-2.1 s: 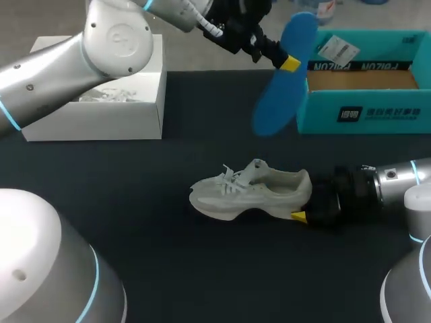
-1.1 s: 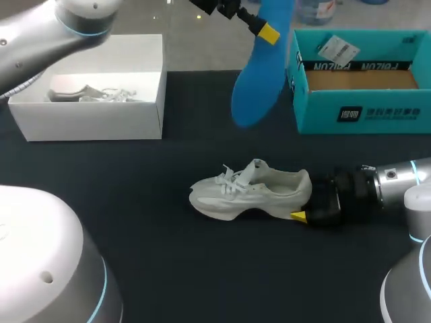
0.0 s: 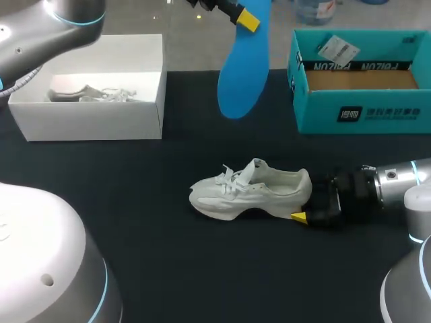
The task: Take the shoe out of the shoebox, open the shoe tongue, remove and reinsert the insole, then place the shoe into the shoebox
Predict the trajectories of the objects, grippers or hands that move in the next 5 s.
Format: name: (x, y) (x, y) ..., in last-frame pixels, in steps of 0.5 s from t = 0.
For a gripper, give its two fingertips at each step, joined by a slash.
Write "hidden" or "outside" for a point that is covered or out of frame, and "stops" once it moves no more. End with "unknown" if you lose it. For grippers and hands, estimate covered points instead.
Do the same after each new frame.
white sneaker: (251, 192) (253, 191) (253, 191) (253, 191) (253, 191) (253, 191) (253, 191) (253, 191) (253, 191) (254, 191) (263, 186)
blue and black insole: (246, 49) (246, 49) (246, 49) (246, 49) (241, 48) (237, 47) stops
robot's left gripper: (256, 28)/(256, 28) (256, 28)/(256, 28) (256, 28)/(256, 28) (256, 28)/(256, 28) (252, 27)/(252, 26) (245, 24)/(245, 24) stops
robot's right gripper: (292, 216)/(291, 187) (312, 210)/(313, 180) (325, 190)/(323, 161) (323, 180)/(318, 154) (324, 180)/(320, 154) (324, 180)/(320, 154) (309, 165)/(308, 141) (292, 169)/(292, 147) (285, 184)/(285, 164) (282, 185)/(282, 175) (292, 175)/(292, 173)

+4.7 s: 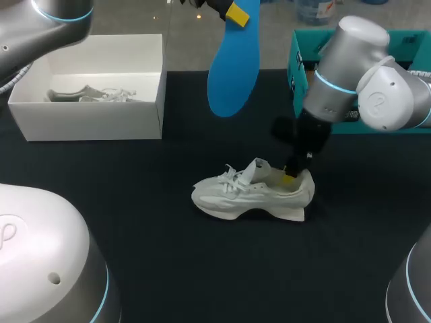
white sneaker: (255, 192) (268, 182) (273, 180) (266, 191) (260, 203) (256, 212) (262, 206) (273, 205) (279, 208) (275, 217) (275, 217)
robot's right gripper: (285, 183)/(285, 179) (297, 166)/(297, 165) (302, 160)/(302, 159) (302, 160)/(302, 159) (288, 187)/(289, 186) (289, 214)/(290, 213) (291, 212)/(293, 212) (295, 217)/(297, 217) (299, 222)/(300, 222) (288, 237)/(296, 239) (272, 216)/(307, 224)

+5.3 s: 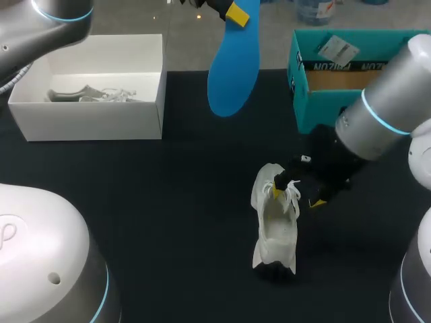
blue and black insole: (236, 47) (236, 47) (236, 47) (236, 47) (236, 47) (236, 47) (236, 47) (219, 73) (202, 99) (185, 124) (186, 118)
robot's left gripper: (245, 23)/(246, 23) (245, 23)/(246, 23) (245, 23)/(246, 23) (245, 23)/(246, 23) (245, 23)/(246, 23) (245, 23)/(246, 23) (245, 23)/(246, 23) (237, 25)/(237, 25) (200, 81)/(200, 82) (187, 112)/(186, 113) (188, 108)/(188, 109)
robot's right gripper: (276, 196)/(308, 204) (284, 194)/(312, 202) (288, 173)/(306, 188) (291, 142)/(295, 167) (273, 121)/(276, 153) (262, 118)/(262, 149) stops

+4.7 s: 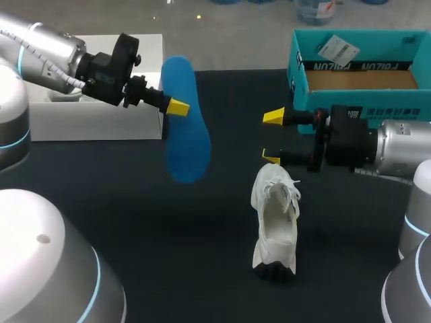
blue and black insole: (185, 121) (186, 116) (179, 129) (197, 135) (215, 146) (240, 146) (253, 145) (253, 139) (253, 148) stops
robot's left gripper: (187, 109)/(187, 110) (188, 105)/(188, 106) (179, 124)/(179, 126) (200, 133)/(200, 136) (218, 146)/(218, 149) (242, 146)/(242, 149) (258, 146)/(257, 149) (250, 139)/(249, 159) (213, 100)/(206, 145) (205, 84)/(186, 127) (211, 79)/(188, 120)
robot's right gripper: (263, 120)/(263, 151) (263, 120)/(263, 151) (263, 120)/(263, 151) (264, 120)/(263, 151) (264, 120)/(263, 151) (264, 121)/(263, 151) (264, 128)/(263, 145) (264, 136)/(264, 138) stops

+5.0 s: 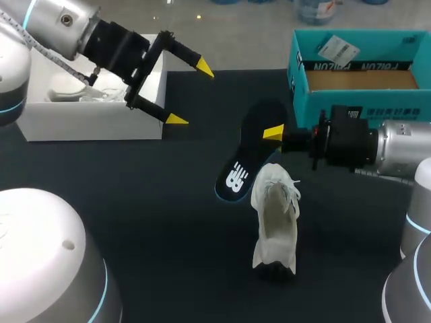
blue and black insole: (253, 149) (253, 149) (247, 154) (242, 158) (238, 160) stops
robot's left gripper: (211, 79)/(188, 120) (230, 63)/(199, 97) (246, 75)/(206, 91) (247, 86)/(203, 84) (248, 87)/(204, 82) (238, 80)/(193, 83) (197, 116)/(156, 131) (172, 113)/(146, 145) (166, 112)/(157, 148) (177, 114)/(178, 149) (198, 121)/(197, 155)
robot's right gripper: (264, 136)/(264, 138) (264, 136)/(264, 138) (264, 136)/(264, 138) (252, 144)/(252, 146) (244, 144)/(244, 146) stops

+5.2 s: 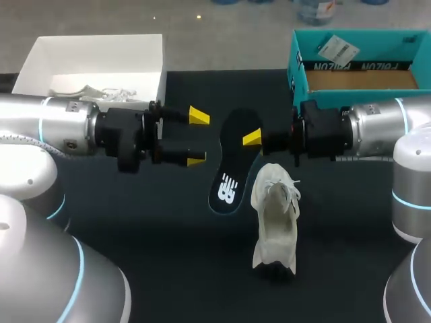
blue and black insole: (236, 159) (236, 159) (236, 159) (235, 158) (222, 167) (215, 171) (212, 172) stops
robot's left gripper: (209, 122)/(206, 155) (231, 123)/(226, 155) (236, 139)/(234, 150) (236, 144)/(236, 146) (220, 154)/(219, 156) (209, 158)/(209, 160) stops
robot's right gripper: (243, 143)/(243, 145) (243, 143)/(243, 145) (243, 143)/(243, 145) (243, 142)/(244, 146) (265, 134)/(275, 152) (284, 127)/(309, 144) (294, 131)/(323, 132) (316, 139)/(332, 127) (326, 139)/(334, 119) (333, 143)/(340, 121) (333, 143)/(340, 121)

